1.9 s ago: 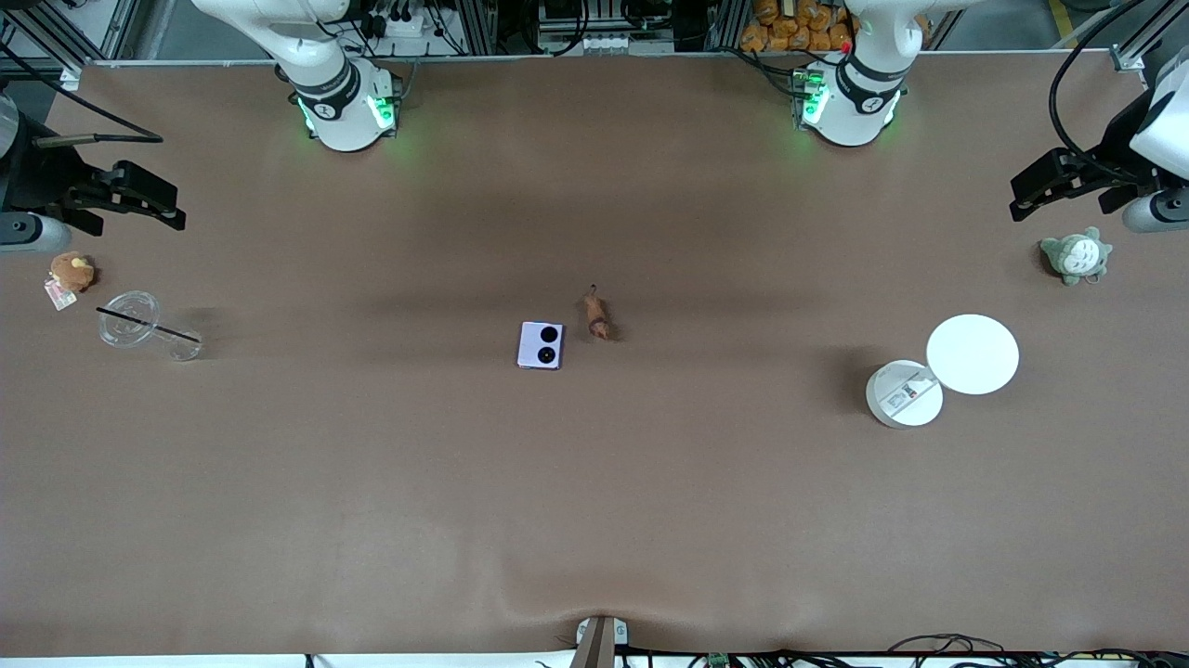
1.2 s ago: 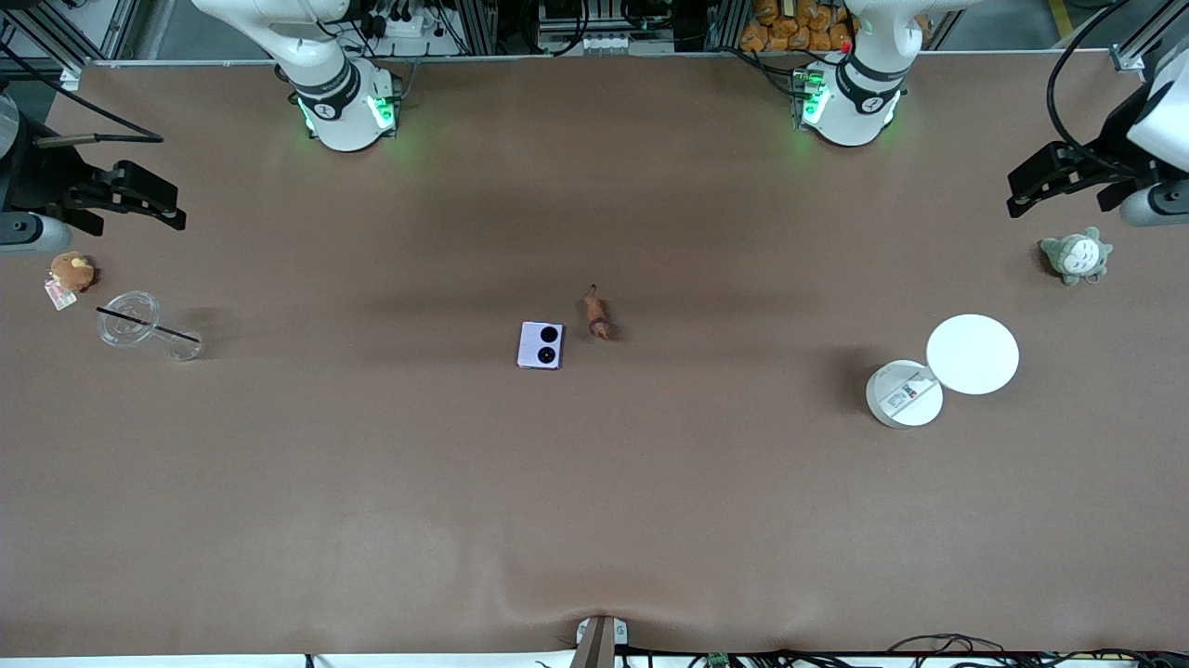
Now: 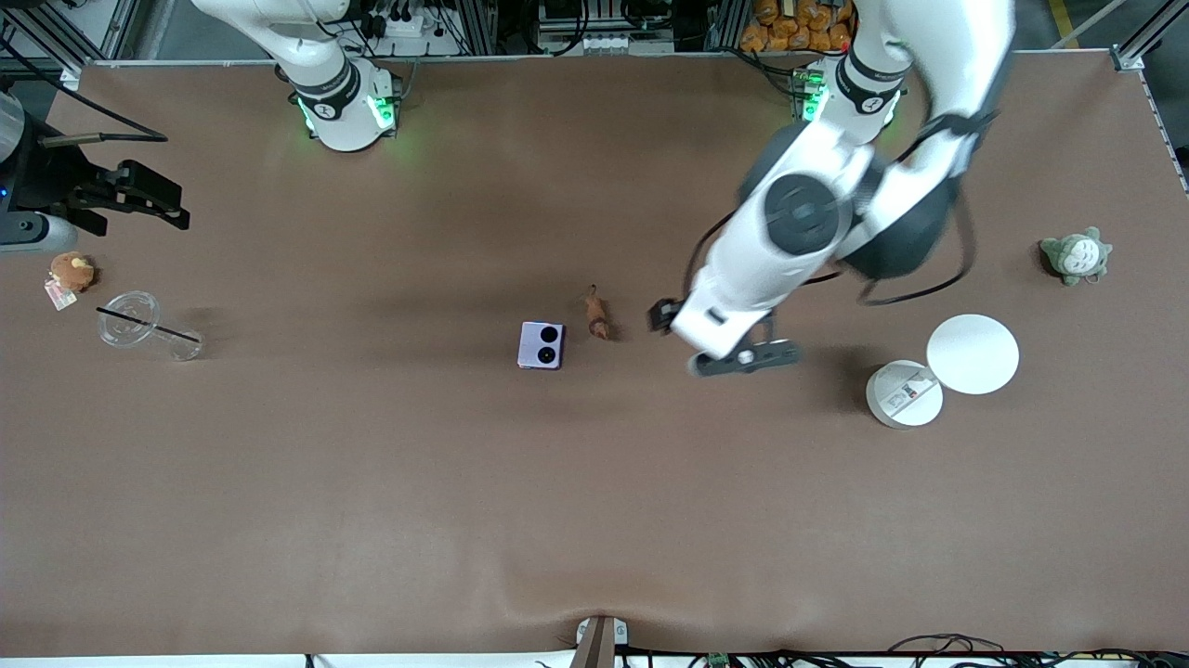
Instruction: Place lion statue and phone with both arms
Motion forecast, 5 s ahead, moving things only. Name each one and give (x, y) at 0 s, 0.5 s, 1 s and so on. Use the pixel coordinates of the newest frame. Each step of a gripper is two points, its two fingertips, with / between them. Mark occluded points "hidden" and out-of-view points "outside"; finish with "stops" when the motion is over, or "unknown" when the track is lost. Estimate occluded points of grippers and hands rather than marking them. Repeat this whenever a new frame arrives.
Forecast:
robot's left gripper: (665, 332)/(725, 323) (596, 348)/(645, 329) (577, 341)/(621, 322) (582, 331)/(606, 319) (607, 354)/(624, 346) (718, 403)/(738, 400) (784, 414)/(805, 414) (810, 425)/(831, 427) (834, 411)/(854, 412) (832, 401)/(853, 402) (834, 399)/(861, 401)
robot's right gripper: (110, 228)/(185, 222) (112, 228)/(187, 221) (112, 228)/(187, 221) (122, 229)/(196, 221) (280, 281)/(346, 273) (426, 332)/(482, 328) (514, 342)/(562, 340) (511, 344)/(559, 345) (514, 344)/(561, 348) stops

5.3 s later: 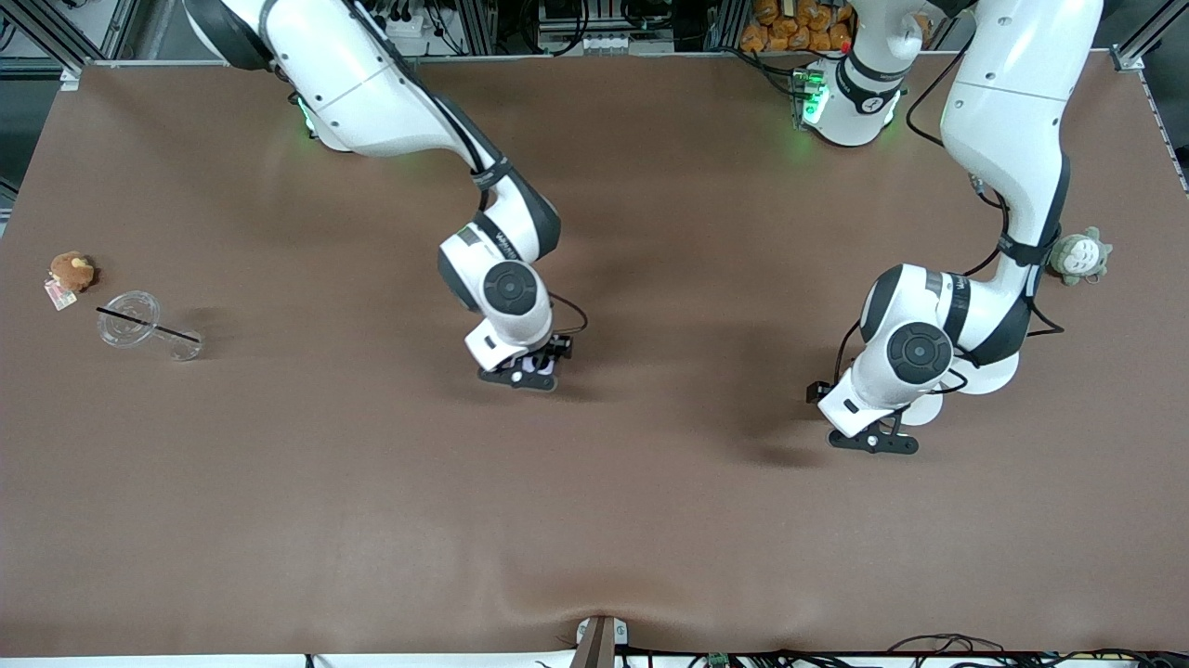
lavender flip phone: (533, 351) (370, 384) (254, 382) (225, 360) stops
robot's left gripper: (824, 401)/(874, 405) (834, 392)/(893, 396) (864, 370)/(933, 372) (898, 344)/(975, 342) (980, 273)/(1061, 263) (1003, 249)/(1086, 236) (988, 223)/(1070, 211) (1004, 212)/(1087, 201) stops
robot's right gripper: (513, 351)/(552, 357) (348, 390)/(393, 393) (225, 385)/(269, 382) (205, 363)/(245, 357) (202, 361)/(249, 354) (197, 379)/(249, 370) (185, 353)/(245, 345) (116, 276)/(190, 268) (115, 224)/(188, 220) (99, 213)/(174, 210) (87, 213)/(161, 211)

